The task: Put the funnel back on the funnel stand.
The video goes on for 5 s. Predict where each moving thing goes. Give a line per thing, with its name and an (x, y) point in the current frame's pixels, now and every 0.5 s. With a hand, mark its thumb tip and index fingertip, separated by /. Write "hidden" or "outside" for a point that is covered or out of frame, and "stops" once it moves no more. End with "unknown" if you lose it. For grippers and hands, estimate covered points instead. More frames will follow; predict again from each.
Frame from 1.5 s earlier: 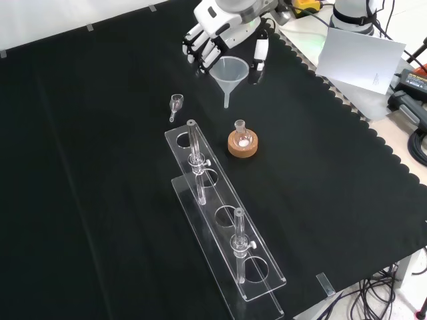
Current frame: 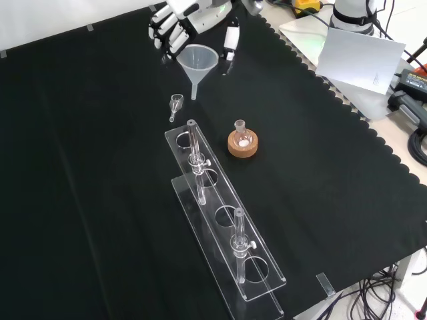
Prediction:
translucent plastic funnel: (197, 65) (189, 61) (183, 63) (176, 75) (179, 85) (184, 96) (182, 103) (181, 108) (183, 112) (185, 116) (188, 121)
white five-fingered robot hand: (224, 71)/(167, 61) (218, 69)/(159, 58) (211, 71)/(153, 60) (205, 83)/(145, 73) (209, 92)/(147, 85) (215, 102)/(152, 97) (213, 110)/(150, 106) (212, 115)/(149, 112) (213, 119)/(150, 116) (215, 123)/(153, 123) (217, 128)/(157, 129)

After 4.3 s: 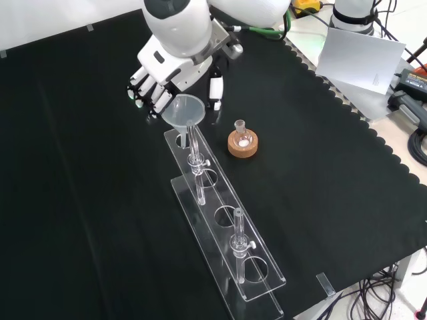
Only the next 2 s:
translucent plastic funnel: (183, 114) (187, 120) (189, 123) (185, 128) (181, 133)
white five-fingered robot hand: (213, 121)/(151, 119) (217, 127)/(155, 127) (218, 131)/(158, 131) (217, 129)/(155, 130) (217, 127)/(153, 128)

